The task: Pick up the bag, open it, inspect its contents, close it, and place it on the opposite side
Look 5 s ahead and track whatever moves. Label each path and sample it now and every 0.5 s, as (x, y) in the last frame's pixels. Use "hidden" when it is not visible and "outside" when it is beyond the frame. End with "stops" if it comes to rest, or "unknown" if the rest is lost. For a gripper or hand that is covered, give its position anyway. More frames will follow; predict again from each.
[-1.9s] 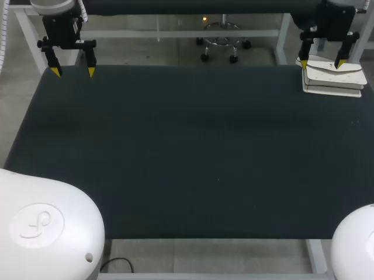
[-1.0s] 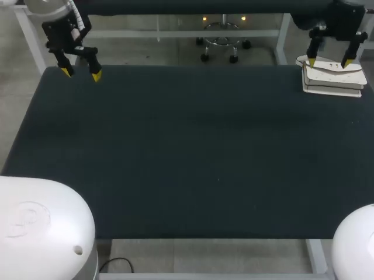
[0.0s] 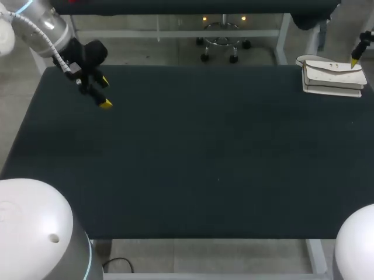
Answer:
white handbag: (333, 78) (333, 78) (333, 78) (333, 78) (333, 78) (333, 78) (333, 78) (333, 78) (325, 81) (316, 84) (309, 88)
robot's left gripper: (105, 93) (115, 95) (122, 103) (127, 103) (131, 103) stops
robot's right gripper: (368, 69) outside outside outside outside (371, 77) (368, 78) (365, 81) (359, 81) (345, 87) (343, 90)

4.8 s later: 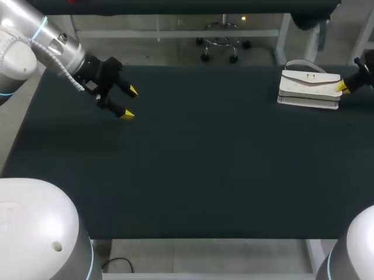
white handbag: (309, 88) (310, 88) (310, 89) (303, 90) (295, 91) (286, 92) (277, 95) stops
robot's right gripper: (340, 90) (346, 87) (341, 88) (340, 90) (336, 90) (316, 93) (308, 95) (312, 95) (315, 95) (314, 96) (311, 98)

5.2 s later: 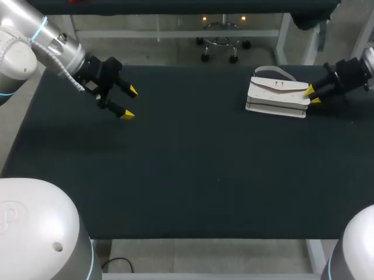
white handbag: (278, 96) (276, 95) (276, 96) (258, 101) (240, 106) (220, 114) (210, 120) (202, 123) (195, 125) stops
robot's right gripper: (310, 98) (306, 98) (305, 99) (292, 98) (271, 105) (251, 116) (241, 121) (233, 126) (226, 125) stops

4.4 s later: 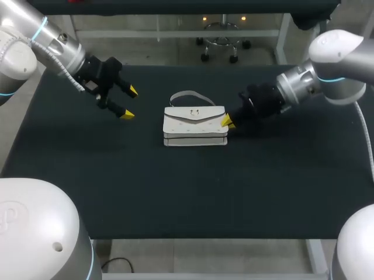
robot's left gripper: (131, 103) (131, 103) (131, 103) (131, 103) (131, 103) (131, 103) (135, 100) (136, 91) (143, 89) (146, 92) (149, 92)
robot's right gripper: (226, 125) (225, 128) (231, 123) (238, 111) (238, 101) (238, 101) (229, 100) (223, 111) (219, 119) (216, 125) (214, 131)

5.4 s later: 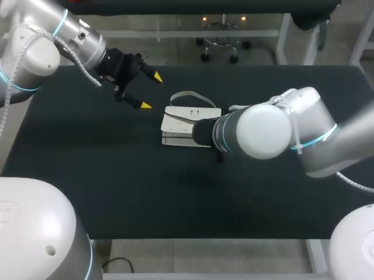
robot's left gripper: (152, 92) (155, 92) (156, 92) (157, 92) (161, 97) (167, 109) (174, 110) (179, 113) (181, 113) (183, 110) (181, 103)

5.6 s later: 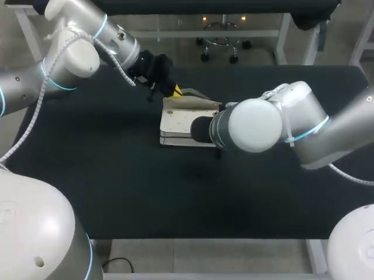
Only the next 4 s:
white handbag: (192, 121) (193, 122) (193, 123) (193, 123) (193, 121) (193, 119) (191, 118) (189, 117) (188, 115)
robot's left gripper: (178, 93) (179, 93) (179, 99) (183, 99) (185, 99) (185, 99) (184, 97) (183, 91) (180, 89)
robot's right gripper: (215, 131) (215, 131) (215, 131) (215, 131) (215, 131) (215, 131) (215, 131) (221, 123) (225, 114)

